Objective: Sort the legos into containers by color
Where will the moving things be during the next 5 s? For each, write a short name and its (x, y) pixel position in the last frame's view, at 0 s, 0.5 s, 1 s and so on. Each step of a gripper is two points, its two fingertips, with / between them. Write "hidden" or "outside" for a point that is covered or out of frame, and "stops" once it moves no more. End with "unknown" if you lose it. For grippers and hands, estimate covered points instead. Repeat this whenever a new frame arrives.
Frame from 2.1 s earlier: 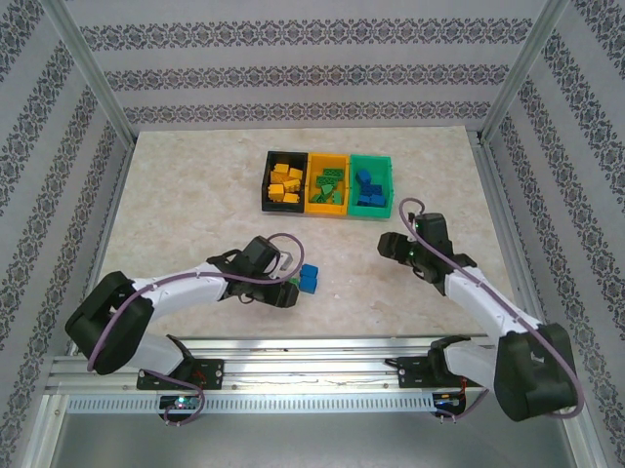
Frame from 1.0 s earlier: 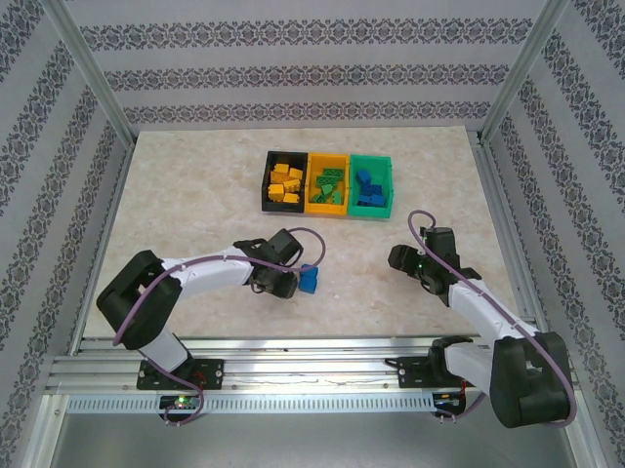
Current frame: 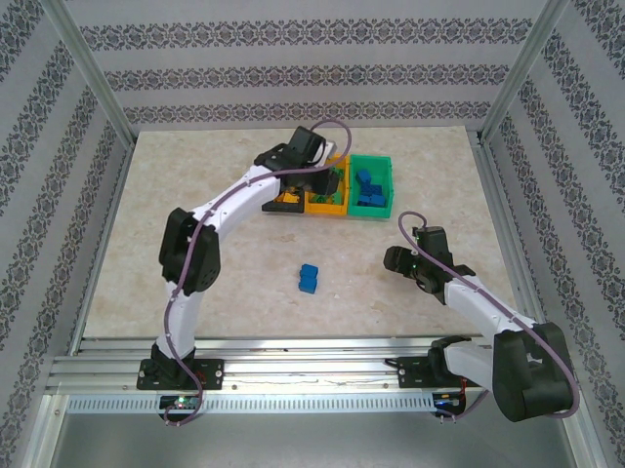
blue lego brick: (309, 271) (309, 271) (309, 271) hidden (311, 270) (323, 253) hidden hidden (376, 196) stops
robot's left gripper: (321, 181)/(332, 184) (317, 182)/(335, 187) (287, 242)/(304, 247) (299, 265)/(317, 272) (308, 262)/(318, 266) (317, 245)/(328, 249) (323, 199)/(334, 201) (331, 168)/(342, 169) (357, 164)/(372, 165) (344, 181)/(363, 182) (279, 213)/(298, 212)
robot's right gripper: (390, 256)/(410, 262) (388, 255)/(408, 260) (382, 259)/(402, 263) (377, 258)/(397, 261) (377, 258)/(398, 260) (377, 258)/(398, 261) (378, 256)/(398, 259) (378, 256)/(398, 259) (377, 255)/(398, 258) (376, 257)/(397, 259) (368, 260)/(389, 260)

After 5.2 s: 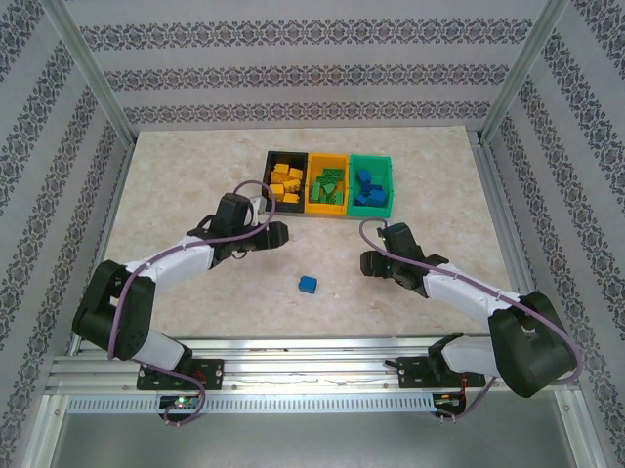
blue lego brick: (308, 285) (308, 285) hidden hidden hidden hidden hidden hidden (337, 206) (365, 178) (365, 177)
robot's left gripper: (267, 236)/(286, 233) (274, 238)/(292, 234) (277, 241)/(294, 236) (274, 242)/(291, 237) (271, 241)/(288, 236) (271, 244)/(288, 239) (271, 244)/(288, 239) (270, 243)/(287, 238) (270, 243)/(287, 237) (261, 248)/(278, 242) (254, 249)/(271, 244)
robot's right gripper: (366, 260)/(388, 260) (342, 255)/(363, 251) (307, 289)/(325, 277) (300, 294)/(317, 280) (299, 296)/(311, 283) (300, 295)/(307, 288) (301, 288)/(308, 282) (305, 263)/(313, 259) (333, 195)/(341, 195) (364, 181)/(371, 183) (354, 171)/(368, 176)

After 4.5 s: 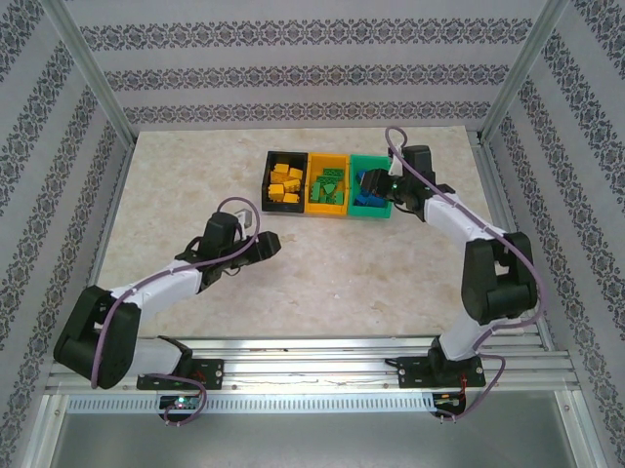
robot's left gripper: (261, 247)/(278, 242) (254, 249)/(272, 244) (238, 247)/(258, 243) (176, 225)/(212, 215) (151, 243)/(188, 232) (150, 241)/(184, 229) (165, 225)/(200, 218) (177, 218)/(210, 215) stops
robot's right gripper: (364, 181)/(371, 183) (354, 171)/(368, 176) (362, 192)/(380, 193) (406, 197)/(438, 200) (439, 205)/(473, 218) (425, 213)/(458, 221) (412, 214)/(445, 217) (410, 212)/(442, 215) (403, 210)/(436, 210) stops

